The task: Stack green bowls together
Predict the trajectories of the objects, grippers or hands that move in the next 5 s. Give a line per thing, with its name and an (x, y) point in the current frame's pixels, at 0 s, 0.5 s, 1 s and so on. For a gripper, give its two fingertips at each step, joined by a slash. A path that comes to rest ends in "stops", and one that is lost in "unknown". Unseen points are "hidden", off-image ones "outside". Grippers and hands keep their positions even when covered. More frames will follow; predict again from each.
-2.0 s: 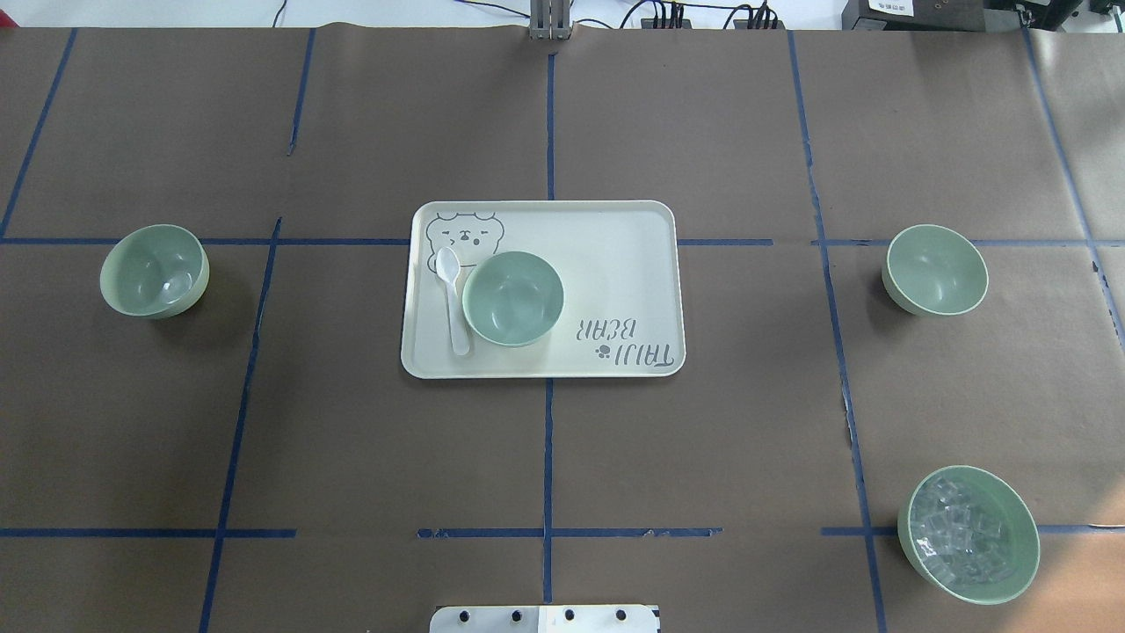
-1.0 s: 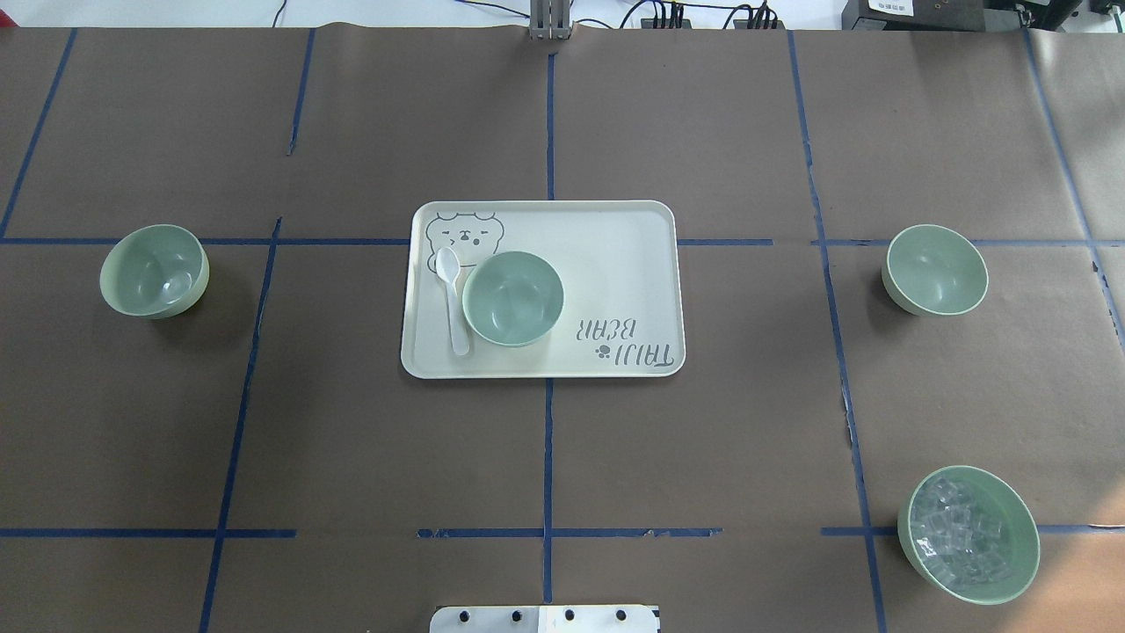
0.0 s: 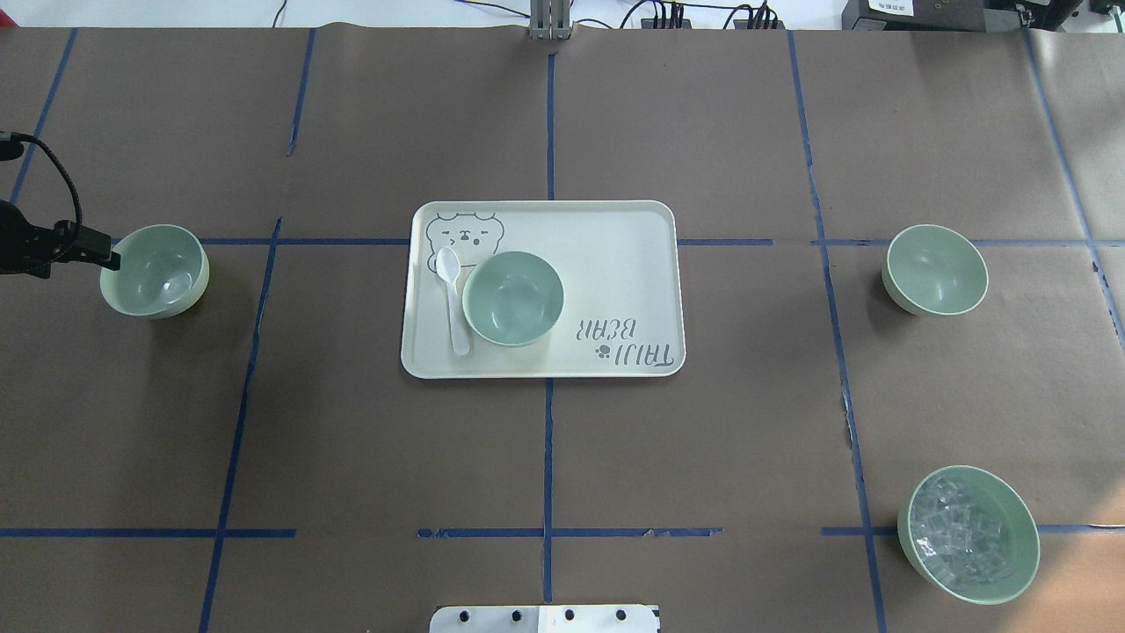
small green bowl: (155, 271) (155, 271) (155, 271) (155, 271) (153, 272) (160, 263) (190, 223) (225, 194) (288, 189) (400, 208) (510, 255)
small green bowl: (935, 271) (935, 271) (935, 271) (935, 271) (935, 271) (935, 271) (935, 271) (934, 271) (930, 265) (921, 250) (905, 224)
robot's left gripper: (49, 270)/(114, 264) (69, 267)/(132, 261) (79, 270)/(132, 266) (92, 279)/(136, 275) (114, 280)/(118, 279) (119, 274)/(122, 274) (145, 240)/(148, 239) (174, 216)/(177, 215) (251, 218)/(254, 217) (375, 241)/(378, 240) (465, 283)/(468, 282)
robot's right gripper: outside outside outside outside (1077, 222)/outside (1010, 237)/(1068, 243) (967, 258)/(1023, 261) (949, 270)/(998, 271) (957, 277)/(965, 277) (950, 254)/(952, 254) (935, 231)/(937, 232)

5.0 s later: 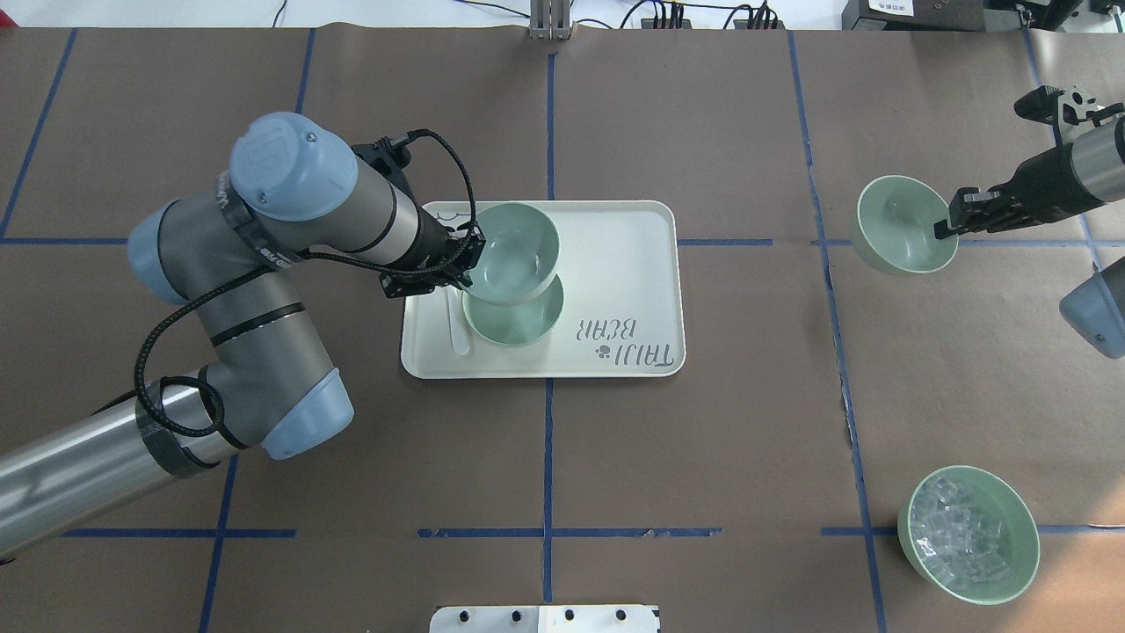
small green bowl: (510, 253) (515, 269) (516, 278) (514, 285) stops
small green bowl: (905, 225) (898, 218) (895, 215) (885, 206) (836, 186) (719, 187) (625, 211) (580, 235) (535, 259) (513, 279) (513, 285)
robot's left gripper: (461, 280)/(464, 278) (474, 298)/(477, 296) (469, 301)/(472, 299) (459, 304)/(481, 293) (427, 303)/(486, 274) (363, 245)/(431, 223) (281, 199)/(353, 182) (184, 159)/(259, 152) (73, 129)/(152, 134) (29, 122)/(109, 131) (23, 128)/(103, 136)
robot's right gripper: (936, 233)/(938, 233) (927, 224)/(930, 224) (926, 222)/(929, 223) (923, 220)/(926, 220) (877, 192)/(879, 192) (759, 196)/(761, 196) (647, 230)/(650, 230) (587, 266)/(590, 266) (569, 276)/(571, 277) (553, 273)/(561, 273) (540, 249)/(598, 257)

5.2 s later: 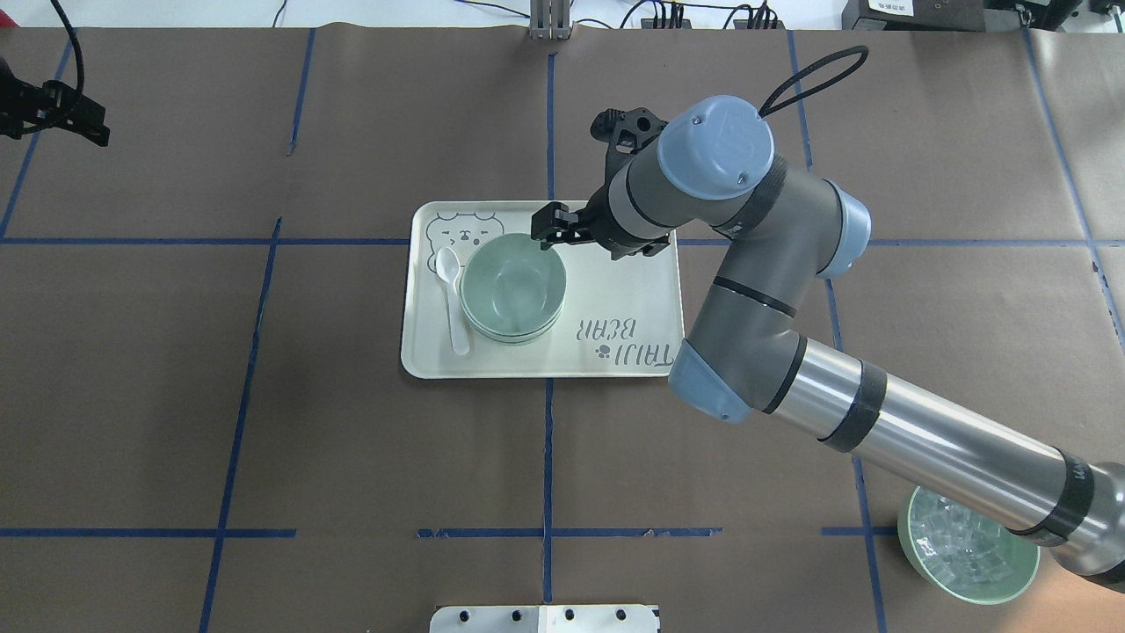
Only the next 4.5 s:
robot's left gripper: (11, 130)/(91, 138) outside/(13, 152) outside outside outside outside stops
robot's right gripper: (577, 232)/(641, 241) (745, 215)/(813, 209) (967, 209)/(1030, 191) outside outside outside outside outside outside outside

